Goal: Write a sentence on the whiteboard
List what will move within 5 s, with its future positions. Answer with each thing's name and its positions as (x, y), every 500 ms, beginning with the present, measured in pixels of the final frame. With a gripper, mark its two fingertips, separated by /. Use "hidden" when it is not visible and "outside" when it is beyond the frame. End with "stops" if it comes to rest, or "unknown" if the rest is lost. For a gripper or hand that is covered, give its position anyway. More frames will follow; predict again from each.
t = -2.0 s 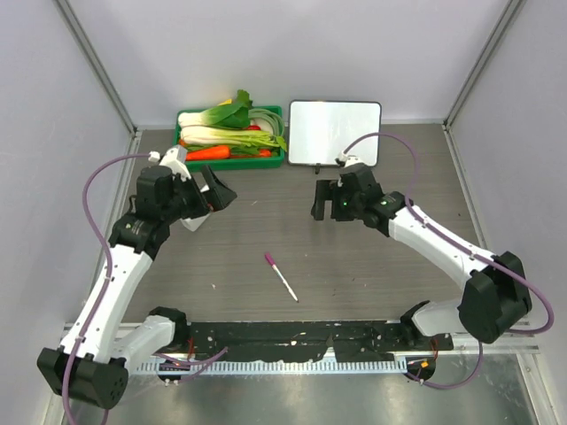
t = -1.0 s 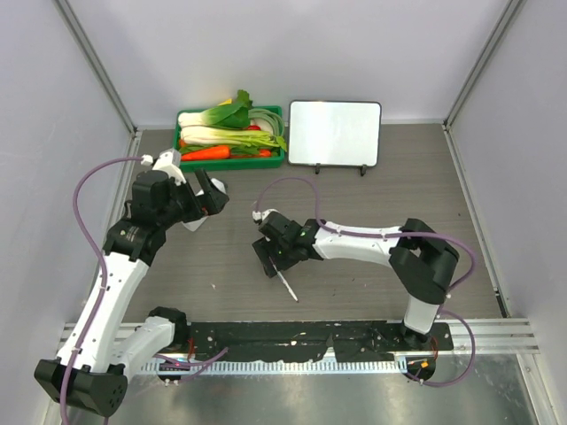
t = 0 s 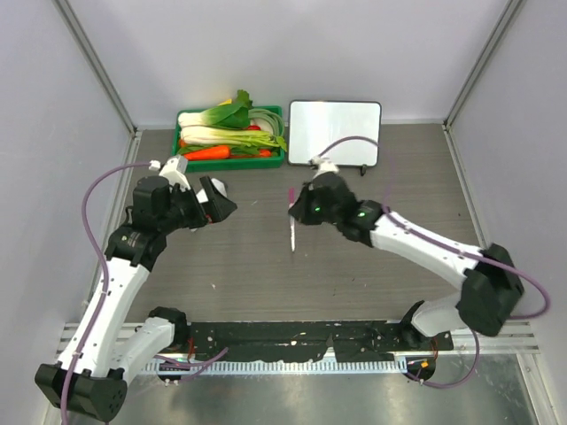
white marker with magenta cap: (292, 220) (297, 215) (301, 210) (294, 211) (252, 192) (243, 191) (246, 195) (248, 195) (248, 196) (244, 201) (239, 205)
small black-framed whiteboard: (334, 133) (334, 133) (334, 133) (334, 133) (334, 133) (334, 133) (334, 133) (335, 132) (338, 136) (341, 157) (321, 194)
robot's left gripper: (209, 210)/(235, 204) (270, 220)/(288, 216) (302, 226)/(305, 226) (295, 226)/(296, 226) (255, 206)/(256, 206) (247, 207)/(248, 207) (250, 211)/(250, 210) (251, 211)/(252, 211) (252, 210)/(253, 210) (248, 218)/(249, 217) (244, 222)/(245, 221)
robot's right gripper: (291, 213)/(293, 213) (301, 207)/(302, 208) (302, 203)/(303, 204) (294, 203)/(312, 210) (317, 210)/(345, 213) (350, 198)/(377, 203) (349, 184)/(371, 188) (358, 175)/(368, 177) (359, 178)/(363, 178) (367, 207)/(371, 208) (351, 241)/(356, 241)

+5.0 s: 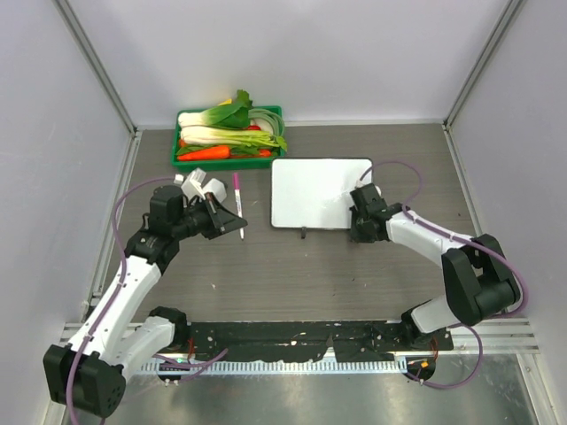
white marker with magenta cap: (239, 205) (236, 208) (237, 210) (263, 212) (283, 216) (294, 208) (311, 200) (318, 193) (318, 192) (314, 195) (314, 199)
small black-framed whiteboard: (322, 193) (296, 208) (291, 212) stops
robot's left gripper: (244, 222)/(245, 221) (242, 223)/(242, 222) (241, 226)/(242, 226) (259, 228)/(260, 228) (280, 235)/(281, 235) (276, 231)/(285, 234) (287, 218)/(296, 219) (301, 214)/(306, 215) (303, 219)/(304, 219) (298, 222)/(298, 222) (297, 226)/(297, 227)
robot's right gripper: (353, 240)/(357, 240) (327, 257)/(332, 257) (318, 254)/(343, 254) (290, 225)/(313, 221) (275, 216)/(280, 213) (282, 210)/(283, 210) (310, 196)/(311, 196) (318, 190)/(318, 191) (317, 188)/(318, 189) (309, 191)/(322, 196) (302, 204)/(306, 203)

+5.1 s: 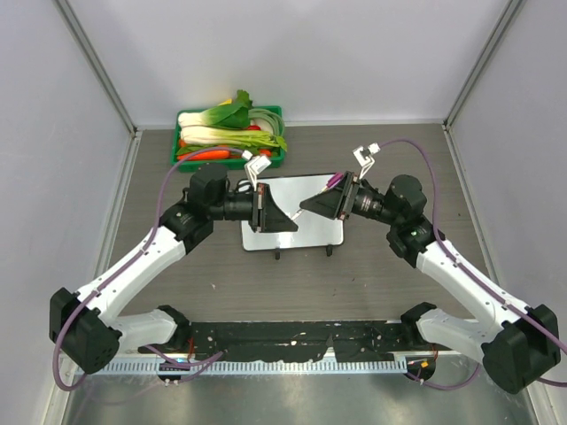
white marker with magenta cap: (315, 199) (314, 198) (314, 199) (315, 201) (320, 204) (329, 211) (345, 231) (354, 239) (350, 239) (346, 237) (343, 234)
robot's left gripper: (297, 226)/(297, 227) (296, 228)/(297, 228) (295, 229)/(296, 229) (293, 227)/(297, 230) (270, 205)/(282, 211) (247, 220)/(263, 213) (226, 248)/(249, 239) (223, 256)/(246, 246) (220, 249)/(243, 238) stops
robot's right gripper: (301, 204)/(305, 203) (300, 206)/(301, 205) (301, 207)/(301, 207) (301, 208)/(302, 208) (310, 209)/(311, 209) (319, 215)/(321, 215) (335, 234)/(338, 235) (345, 247)/(348, 247) (339, 245)/(341, 246) (335, 241)/(338, 241) (332, 238)/(334, 237)

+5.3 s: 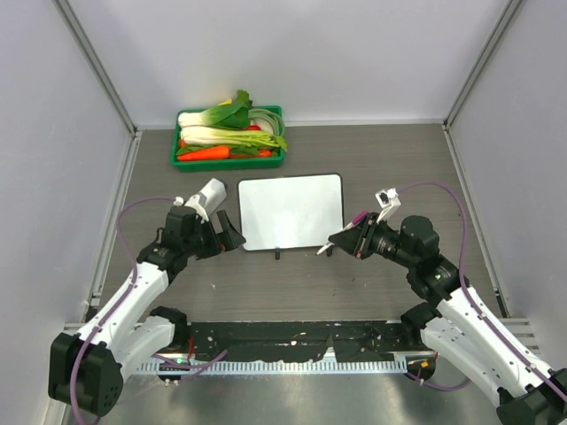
small black-framed whiteboard: (291, 212) (291, 212) (291, 212) (291, 212) (291, 212) (291, 212) (292, 212) (297, 212) (303, 213) (304, 216) (319, 234)
robot's left gripper: (219, 247)/(244, 238) (218, 247)/(243, 239) (219, 249)/(244, 241) (221, 252)/(245, 244) (227, 250)/(250, 242) (235, 232)/(253, 225) (249, 217)/(259, 216) (262, 217)/(263, 217) (265, 224)/(265, 224) (272, 235)/(273, 236) (285, 254)/(285, 255)

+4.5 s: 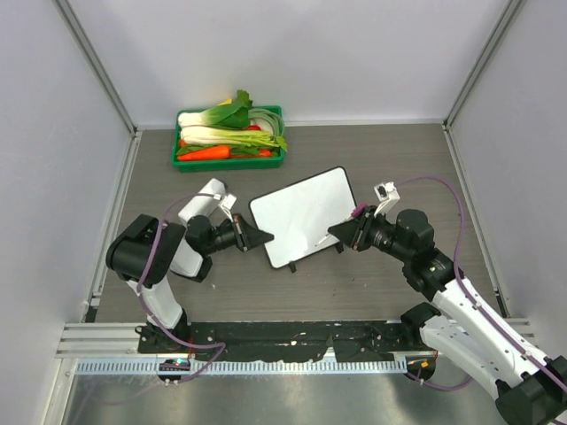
white marker with magenta cap: (341, 225) (344, 225) (346, 226) (346, 223) (344, 220) (342, 217) (341, 215) (334, 214) (325, 213) (308, 202) (299, 201)
small black-framed whiteboard: (304, 217) (321, 236) stops
robot's left gripper: (272, 236)/(273, 237) (284, 254)/(285, 255) (281, 259)/(283, 260) (264, 243)/(278, 251) (251, 236)/(264, 238) (257, 234)/(267, 234) (259, 234)/(267, 234) (269, 238)/(270, 238) stops
robot's right gripper: (330, 229)/(332, 229) (333, 229)/(335, 229) (335, 230)/(337, 230) (334, 230)/(336, 229) (333, 225)/(336, 224) (332, 221)/(335, 220) (331, 220)/(333, 219) (327, 219)/(329, 218) (315, 219)/(318, 217) (300, 205)/(303, 204) (291, 204)/(293, 202)

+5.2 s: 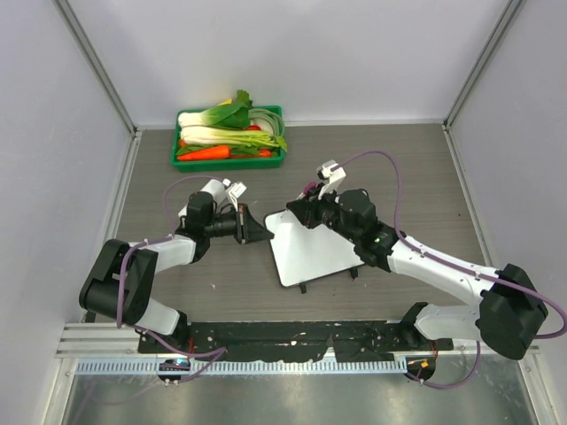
white marker with magenta cap: (297, 201) (290, 210) (291, 208) (291, 209) (293, 212) (294, 215) (295, 217) (299, 213) (310, 204) stops
robot's right gripper: (288, 205)/(291, 203) (283, 209)/(287, 207) (286, 209)/(289, 207) (286, 209)/(290, 207) (288, 213)/(291, 211) (291, 217)/(294, 216) (287, 220)/(291, 218) (288, 216)/(291, 214) (303, 205)/(305, 204) (300, 211)/(302, 210) (300, 210)/(303, 209)

